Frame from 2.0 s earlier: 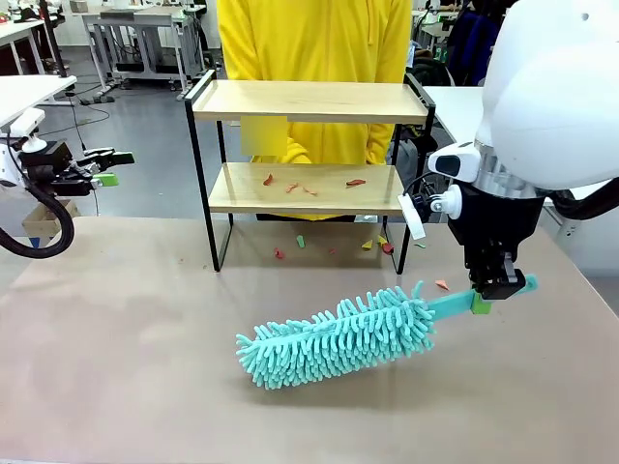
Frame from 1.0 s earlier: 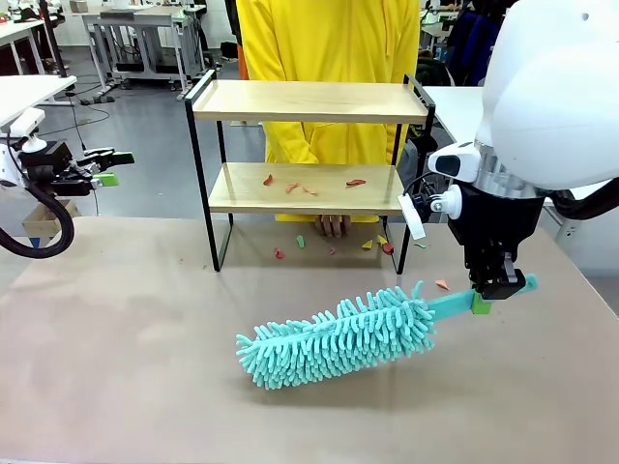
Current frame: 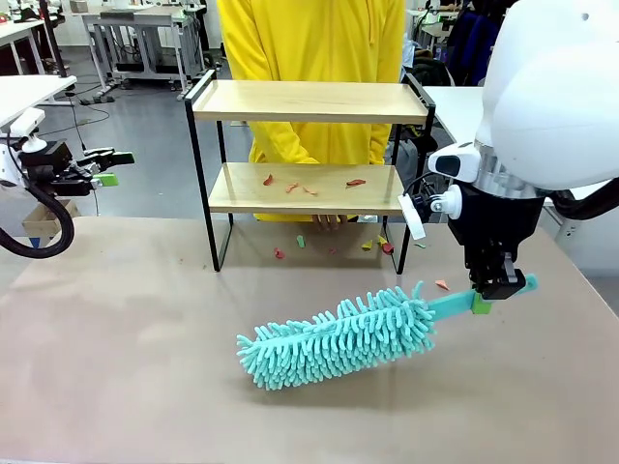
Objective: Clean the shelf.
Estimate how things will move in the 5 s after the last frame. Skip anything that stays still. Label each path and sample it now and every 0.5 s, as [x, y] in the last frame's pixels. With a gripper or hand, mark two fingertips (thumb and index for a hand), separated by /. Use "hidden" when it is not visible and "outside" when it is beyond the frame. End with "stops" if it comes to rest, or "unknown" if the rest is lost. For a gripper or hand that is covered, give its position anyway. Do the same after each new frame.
turquoise microfiber duster: [366, 333] [321, 271] [309, 272] [296, 274] [281, 271] [264, 266] [248, 261] [248, 261] [287, 258] [356, 253] [380, 256]
hand on the left: [345, 220]/[338, 230] [343, 224]/[339, 236] outside outside outside outside outside outside [251, 215]/[245, 218] stops
robot's right gripper: [474, 307]/[477, 312] [412, 289]/[409, 294] [367, 319]/[361, 324] [347, 310]/[342, 313] [317, 302]/[310, 304] [280, 292]/[274, 292] [255, 298]/[249, 298] [254, 300]/[248, 299] [288, 298]/[282, 298] [361, 295]/[354, 294] [413, 306]/[406, 306]

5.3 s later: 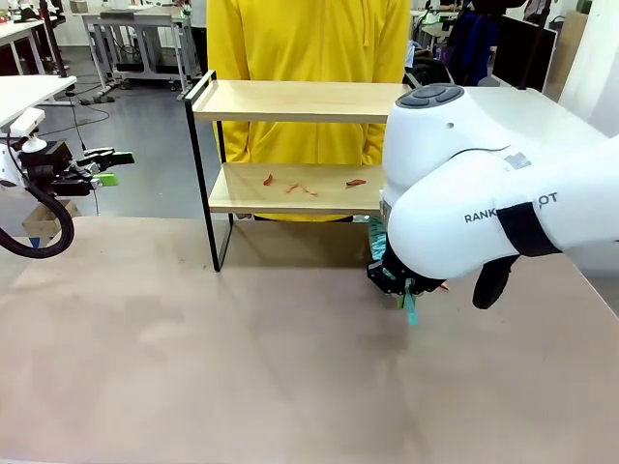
turquoise microfiber duster: [395, 258] [383, 253] [365, 263] [404, 298] [435, 317] [438, 317] stops
hand on the left: [250, 215]/[243, 218] [250, 215]/[243, 218] [250, 215]/[243, 218] [250, 215]/[243, 218] [250, 215]/[243, 218] [250, 215]/[243, 218] [250, 215]/[243, 218] [251, 215]/[244, 218] [253, 215]/[246, 219] [263, 216]/[255, 220] [272, 217]/[264, 220]
hand on the right: outside outside outside outside outside outside outside outside [310, 165]/[316, 174] [291, 160]/[295, 170] [272, 155]/[274, 165]
robot's right gripper: [408, 306]/[401, 306] [402, 298]/[395, 299] [405, 294]/[398, 296] [492, 316]/[487, 319] [586, 304]/[586, 309] stops

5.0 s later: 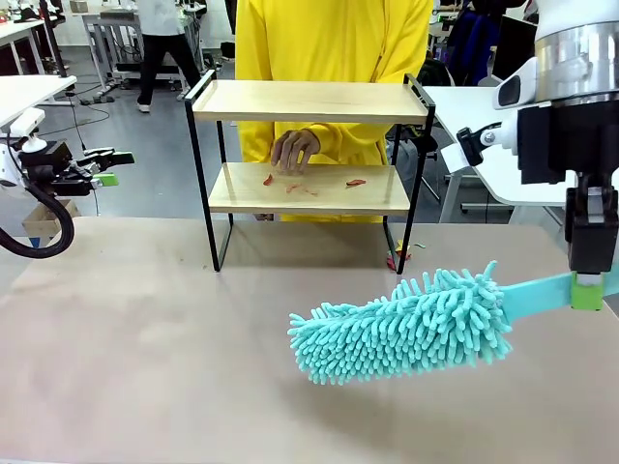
turquoise microfiber duster: [441, 318] [441, 318] [441, 318] [436, 313] [429, 306] [422, 299] [348, 254] [274, 209] [260, 190] [247, 176] [237, 169]
robot's right gripper: [586, 303]/[586, 308] [586, 303]/[586, 308] [586, 303]/[586, 308] [586, 303]/[586, 308] [586, 303]/[586, 308] [561, 294]/[559, 298] [396, 241]/[386, 238] [310, 235]/[299, 233] [303, 232]/[293, 229] [243, 198]/[233, 195] [231, 194]/[223, 193]

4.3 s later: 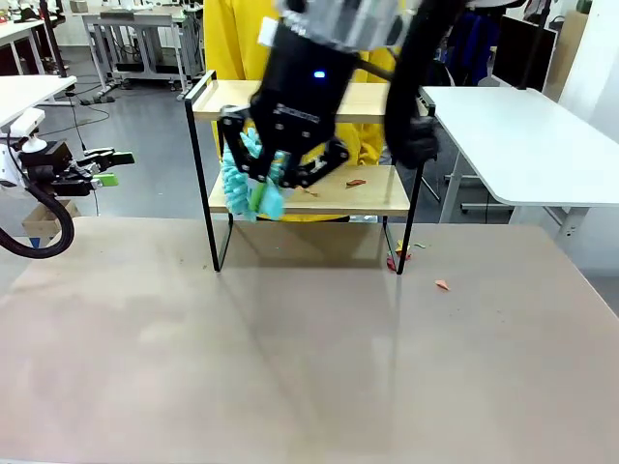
turquoise microfiber duster: [251, 179] [241, 172] [230, 164] [226, 177] [226, 179] [284, 182] [350, 185] [398, 188] [392, 183] [374, 180] [334, 214]
curved red scrap: hidden hidden hidden [268, 180] [268, 180] hidden hidden hidden [397, 254] [397, 254] hidden
orange scrap: hidden hidden [292, 188] [292, 188] [292, 188] hidden hidden hidden [414, 255] [414, 255] hidden
thin orange scrap: [309, 191] [309, 191] [309, 191] [309, 191] [309, 191] hidden hidden hidden [411, 258] [411, 258] hidden
long red scrap: [356, 183] [356, 183] [356, 183] [356, 183] [356, 183] hidden hidden hidden [371, 256] [371, 256] hidden
robot's right gripper: [265, 208]/[254, 206] [234, 198]/[225, 196] [226, 192]/[219, 192] [217, 213]/[210, 212] [218, 215]/[210, 214] [262, 228]/[255, 227] [355, 240]/[348, 238] [397, 247]/[390, 245] [393, 241]/[386, 239] [402, 224]/[395, 223] [389, 255]/[383, 257]

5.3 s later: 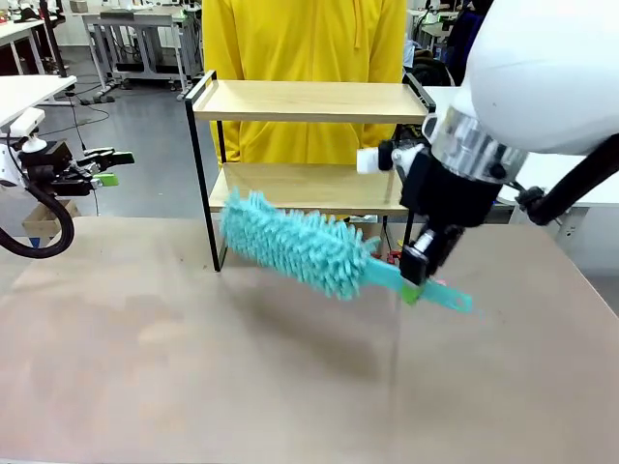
turquoise microfiber duster: [325, 253] [376, 289] [427, 325] [438, 334] [426, 318] [393, 278] [348, 242] stops
robot's left gripper: [118, 180]/[133, 158] [118, 180]/[133, 158] [118, 180]/[133, 159] [118, 180]/[133, 159] [117, 181]/[133, 159] [77, 212]/[93, 185] [82, 248]/[102, 222] [144, 237]/[158, 211] [140, 239]/[153, 213] [204, 251]/[217, 227] [235, 260]/[245, 233]
robot's right gripper: [405, 292]/[400, 294] [524, 344]/[524, 349] [552, 330]/[553, 335] [558, 335]/[559, 340] [558, 335]/[559, 340] [506, 274]/[508, 278] [454, 245]/[456, 249] stops

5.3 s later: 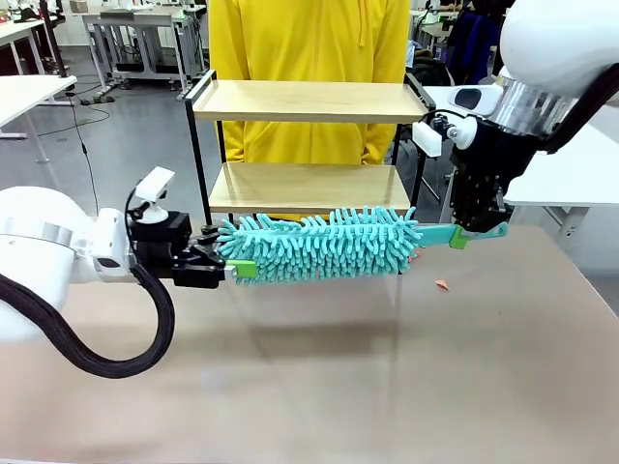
turquoise microfiber duster: [346, 243] [349, 249] [349, 252] [349, 250] [356, 256] [358, 261] [359, 262] [324, 198] [219, 80] [75, 51] [52, 72]
robot's left gripper: [257, 268]/[266, 240] [287, 277]/[291, 264] [288, 274]/[290, 266] [285, 268]/[286, 262] [285, 268]/[287, 262] [286, 271]/[287, 265] [286, 271]/[287, 265] [266, 227]/[266, 221] [167, 100]/[166, 97] [39, 64]/[33, 64] [13, 81]/[5, 82]
robot's right gripper: [451, 244]/[453, 248] [453, 244]/[456, 248] [453, 245]/[456, 249] [453, 247]/[456, 251] [452, 227]/[468, 252] [501, 187]/[526, 205] [542, 164]/[573, 178] stops

